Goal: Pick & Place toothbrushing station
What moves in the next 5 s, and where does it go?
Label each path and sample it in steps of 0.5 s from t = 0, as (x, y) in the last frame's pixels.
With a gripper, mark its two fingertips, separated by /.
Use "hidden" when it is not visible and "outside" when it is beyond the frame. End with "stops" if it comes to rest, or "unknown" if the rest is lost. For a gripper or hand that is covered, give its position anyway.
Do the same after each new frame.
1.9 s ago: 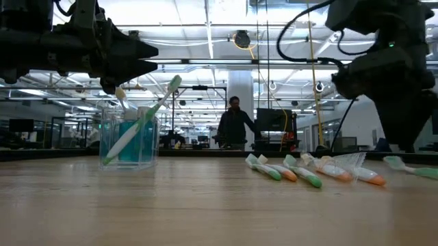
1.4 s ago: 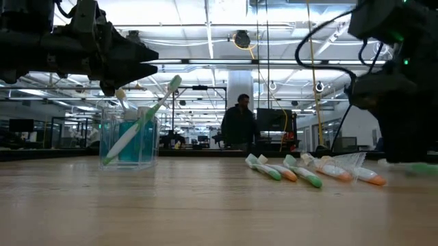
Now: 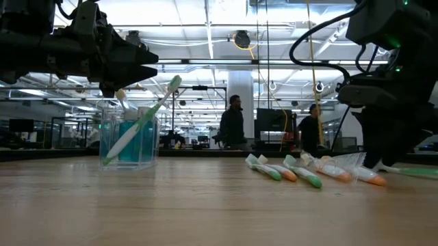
green and white toothbrush: (416, 172) (416, 172) (389, 148) (306, 89) (277, 57) (269, 45) (275, 48) (275, 50) (274, 52) (263, 48) (175, 49)
robot's left gripper: (158, 72)/(158, 59) (158, 72)/(158, 59) (158, 72)/(158, 59) (166, 58)/(166, 43) (217, 33)/(221, 17) (250, 42)/(258, 28) (263, 36)/(271, 22) (262, 30)/(270, 15) (267, 23)/(268, 18) (260, 8)/(260, 7) (181, 13)/(181, 12)
robot's right gripper: (385, 188)/(397, 187) (382, 184)/(387, 183) (326, 139)/(327, 140) (262, 57)/(262, 59) (249, 15)/(249, 17) (249, 8)/(249, 10) (249, 12)/(249, 14) (249, 13)/(249, 15) (249, 15)/(249, 17) outside outside/(282, 9)

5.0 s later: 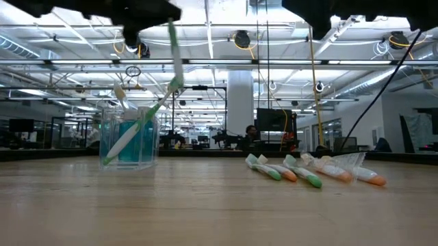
green and white toothbrush: (175, 49) (158, 68) (141, 87) (125, 106) (124, 109) (131, 114) (142, 120) stops
robot's left gripper: (181, 13)/(181, 12) (138, 35)/(138, 34) (139, 64)/(140, 64) (141, 79)/(141, 79) (141, 83)/(142, 82) (140, 87)/(143, 83) (143, 80)/(150, 66) (153, 32)/(153, 10) (158, 43)/(161, 26) stops
robot's right gripper: outside/(282, 9) outside/(283, 9) outside/(283, 9) outside/(283, 9) outside/(283, 10) outside/(283, 10) outside/(283, 10) outside/(285, 20) (324, 104)/(320, 129) (357, 143)/(353, 170) (391, 165)/(394, 181)

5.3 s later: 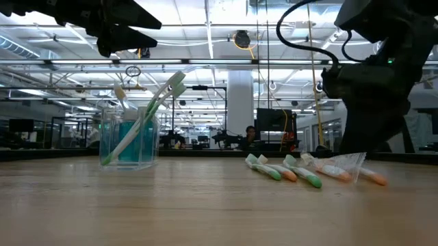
orange and white toothbrush: (357, 172) (360, 172) (363, 172) (386, 165) (364, 137) (316, 88) (275, 44) (274, 40) (272, 40) (272, 39) (240, 32)
robot's left gripper: (158, 43)/(161, 26) (157, 45)/(161, 29) (157, 45)/(161, 28) (157, 45)/(161, 28) (157, 45)/(161, 28) (172, 40)/(176, 20) (218, 24)/outside (260, 19)/outside (260, 16)/outside (262, 13)/(263, 9) outside
robot's right gripper: (346, 161)/(356, 167) (331, 182)/(345, 183) (336, 181)/(346, 179) (334, 179)/(338, 178) (294, 140)/(296, 141) (247, 48)/(248, 51) (246, 4)/(246, 9) outside outside outside outside

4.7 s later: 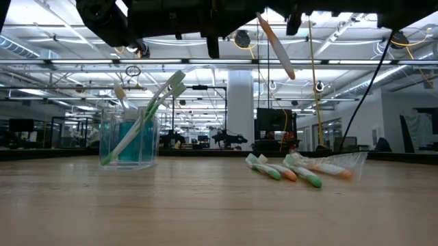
orange and white toothbrush: (272, 38) (219, 29) (152, 52) (143, 87) (140, 108) (140, 115) (138, 117) (135, 117) (132, 116) (129, 115) (127, 119)
robot's left gripper: (263, 9)/(263, 7) (215, 2)/(216, 1) (149, 26)/(149, 25) (140, 64)/(141, 64) (144, 88)/(144, 87) (145, 95)/(145, 95) (142, 98)/(148, 94) (144, 85)/(154, 76) (151, 77)/(160, 65) (153, 74)/(164, 67) (152, 75)/(163, 69)
robot's right gripper: outside outside outside/(271, 5) outside/(269, 10) outside/(268, 11) outside/(269, 11) outside/(269, 12) outside/(267, 15) (260, 45)/(262, 57) (282, 127)/(290, 131) (284, 130)/(293, 134)

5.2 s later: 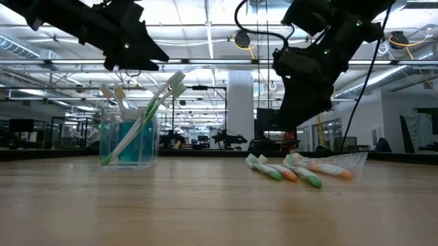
robot's left gripper: (159, 69)/(169, 60) (170, 54)/(176, 38) (175, 37)/(171, 14) (147, 20)/outside (122, 33)/(113, 13) (122, 36)/(114, 15) (122, 36)/(114, 15) (122, 36)/(114, 15) (122, 38)/(115, 18) (126, 43)/(121, 23) (126, 43)/(121, 23)
robot's right gripper: (279, 131)/(286, 135) (272, 112)/(270, 119) (266, 76)/(257, 87) (274, 56)/(264, 71) (303, 38)/(291, 61) (291, 128)/(296, 133) (303, 158)/(310, 161) (306, 160)/(315, 162) (307, 181)/(317, 180) (305, 175)/(312, 174) (304, 176)/(307, 175)

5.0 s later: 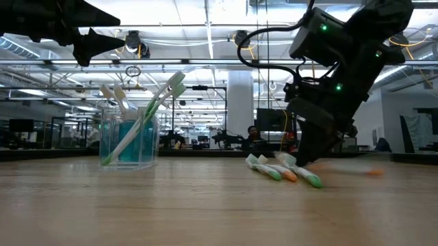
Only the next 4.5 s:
orange toothbrush in clear wrapper: (333, 165) (328, 163) (298, 127) (264, 72) (249, 40) (248, 27) (249, 23) (250, 23) (250, 26) (250, 33)
robot's left gripper: (126, 43)/(121, 23) (126, 43)/(121, 23) (126, 44)/(121, 24) (134, 40)/(130, 21) (156, 23)/(152, 3) (191, 19)/(193, 0) (235, 18)/outside (242, 13)/outside (243, 12)/(245, 0) (244, 6)/(244, 4)
robot's right gripper: (304, 176)/(307, 175) (296, 172)/(296, 172) (274, 126)/(274, 126) (241, 64)/(241, 64) (231, 21)/(231, 21) (231, 7)/(231, 7) outside (232, 0)/(232, 0) (232, 1)/(232, 1) (232, 5)/(232, 5)

